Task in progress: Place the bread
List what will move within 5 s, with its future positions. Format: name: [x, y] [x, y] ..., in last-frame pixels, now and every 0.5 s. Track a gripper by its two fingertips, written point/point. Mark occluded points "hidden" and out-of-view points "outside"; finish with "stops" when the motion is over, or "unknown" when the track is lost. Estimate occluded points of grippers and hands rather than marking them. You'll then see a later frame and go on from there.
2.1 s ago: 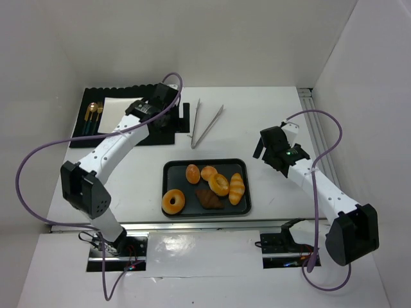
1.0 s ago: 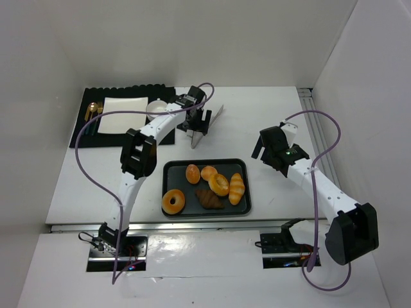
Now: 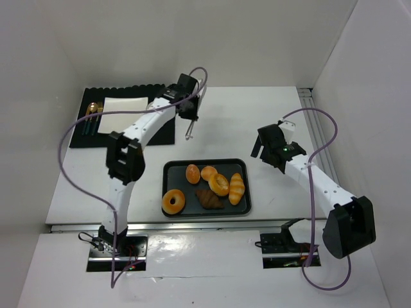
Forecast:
metal tongs: [195, 110] [193, 133] [192, 163] [192, 176] [194, 182] [187, 173] [131, 119] [119, 110] [117, 107] [116, 105] [142, 140]
orange bagel: [219, 184] [219, 184] [219, 184] [219, 184] [219, 184] [211, 170] [143, 106] [129, 102] stops
robot's left gripper: [194, 119]/[196, 120] [192, 157]/[195, 158] [182, 172]/[190, 175] [181, 181]/[191, 183] [183, 189]/[194, 190] [187, 179]/[192, 179] [124, 123]/[129, 120] [117, 114]/[121, 110] [118, 120]/[125, 113] [110, 113]/[119, 106] [171, 158]/[179, 159]
robot's right gripper: [259, 153]/[280, 161] [258, 151]/[279, 159] [258, 149]/[279, 158] [258, 150]/[279, 158] [257, 150]/[278, 158] [257, 149]/[278, 158] [255, 150]/[276, 158] [248, 139]/[269, 144] [248, 129]/[269, 135] [253, 124]/[274, 130] [255, 129]/[277, 135]

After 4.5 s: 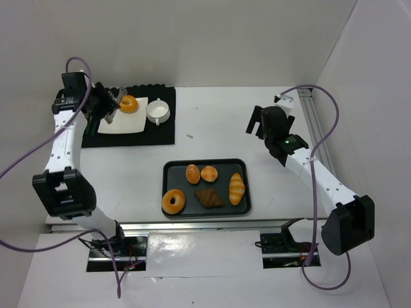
metal tongs: [116, 105] [144, 143] [172, 181] [185, 197] [190, 204] [188, 195] [166, 157] [122, 121] [118, 124] [114, 120] [156, 119]
brown chocolate croissant: [209, 199] [209, 199] [209, 199] [209, 199] [209, 199] [209, 188] [179, 144] [126, 110] [122, 116] [123, 122] [123, 123]
robot's left gripper: [111, 113]/[120, 106] [170, 161]/[179, 162] [169, 193]/[180, 193] [173, 203]/[185, 201] [179, 208]/[192, 207] [183, 206]/[191, 204] [165, 162]/[174, 160] [118, 126]/[126, 121] [117, 132]/[123, 127] [110, 127]/[119, 121] [159, 124]/[167, 123]
robot's right gripper: [253, 124]/[275, 130] [255, 129]/[277, 136] [255, 132]/[277, 138] [255, 132]/[277, 138] [256, 134]/[278, 140] stops

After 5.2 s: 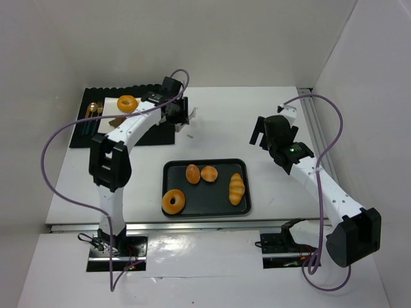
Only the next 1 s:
metal tongs: [184, 119] [194, 125] [197, 126]
robot's left gripper: [179, 123]/[188, 123] [186, 124]/[200, 125] [183, 121]/[200, 122]

